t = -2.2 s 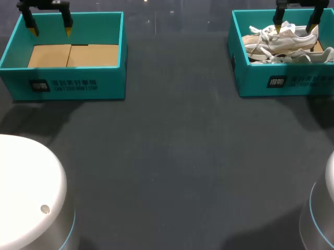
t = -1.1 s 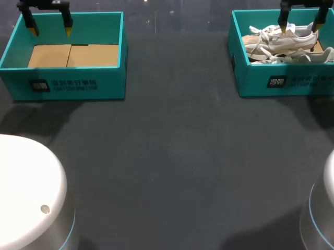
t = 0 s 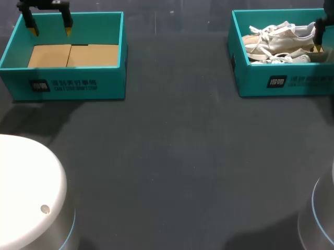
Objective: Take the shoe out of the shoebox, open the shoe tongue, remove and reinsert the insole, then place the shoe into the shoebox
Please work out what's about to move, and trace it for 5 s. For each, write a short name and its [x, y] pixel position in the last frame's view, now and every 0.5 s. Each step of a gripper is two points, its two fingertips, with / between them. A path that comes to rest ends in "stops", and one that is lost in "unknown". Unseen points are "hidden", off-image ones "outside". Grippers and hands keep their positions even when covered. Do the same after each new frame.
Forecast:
white sneaker: [293, 65] [293, 65] [293, 65] [293, 64] [294, 60] [296, 51] [301, 37] [296, 32] [282, 36] [269, 41] [261, 50]
robot's right gripper: [319, 52]/outside [321, 62]/outside [317, 68]/outside [325, 70]/[331, 69] [329, 65]/[333, 65] outside outside outside outside [320, 38]/[325, 37] [316, 44]/[321, 43]

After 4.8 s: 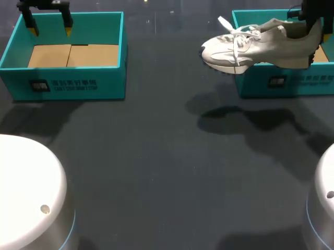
white sneaker: [262, 47] [260, 55] [227, 91] [229, 97] [208, 124] [194, 143] [191, 147] stops
robot's right gripper: [315, 43]/[320, 43] [314, 50]/[319, 49] [281, 87]/[286, 86] [282, 92]/[287, 92] [262, 120]/[266, 120] [245, 139]/[249, 139] [239, 144]/[244, 144] [233, 146]/[243, 146] [224, 131]/[254, 129] [234, 122]/[263, 112] [250, 120]/[272, 106]

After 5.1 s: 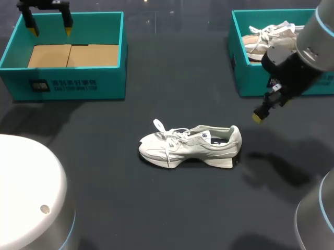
robot's right gripper: [255, 121]/[275, 107] [270, 126]/[275, 111] [280, 142]/[278, 122] [279, 148]/[280, 127] [272, 155]/[274, 132] [262, 161]/[263, 137] [259, 162]/[260, 138] [246, 162]/[247, 139] [238, 163]/[240, 140] [231, 161]/[232, 138] [230, 161]/[231, 138]

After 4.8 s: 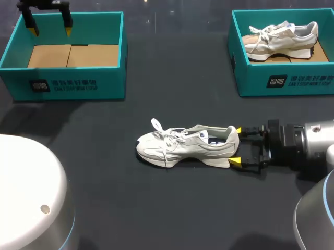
robot's left gripper: [40, 35]/[68, 35] [40, 35]/[68, 35] [40, 35]/[68, 35] [40, 35]/[68, 35] [40, 35]/[68, 35] [40, 35]/[68, 35] [60, 43]/[88, 42] [97, 63]/[127, 65] [99, 66]/[129, 68] [135, 103]/[165, 109] [145, 108]/[176, 113]
robot's right gripper: [229, 161]/[230, 139] [231, 161]/[232, 138] [224, 161]/[224, 138] [218, 162]/[217, 140] [216, 160]/[215, 140] stops

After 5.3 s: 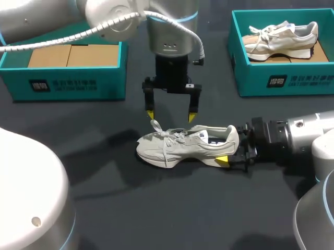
robot's left gripper: [155, 118]/[187, 119] [171, 122]/[203, 122] [184, 130]/[213, 132] [188, 134]/[214, 138] [183, 135]/[207, 142] [184, 134]/[201, 140] [188, 130]/[189, 131] [166, 126]/[167, 127] [148, 134]/[149, 134] [133, 141]/[145, 142] [134, 124]/[156, 126]

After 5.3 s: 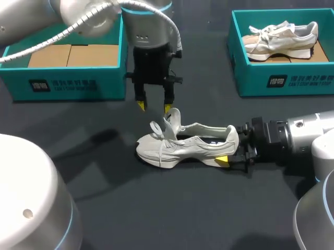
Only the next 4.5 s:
robot's left gripper: [146, 109]/[166, 111] [164, 110]/[164, 110] [176, 111]/[176, 111] [189, 121]/[189, 121] [193, 125]/[193, 125] [202, 129]/[202, 129] [204, 132]/[204, 132] [206, 139]/[206, 139] [196, 147]/[196, 147] [196, 149]/[196, 152]

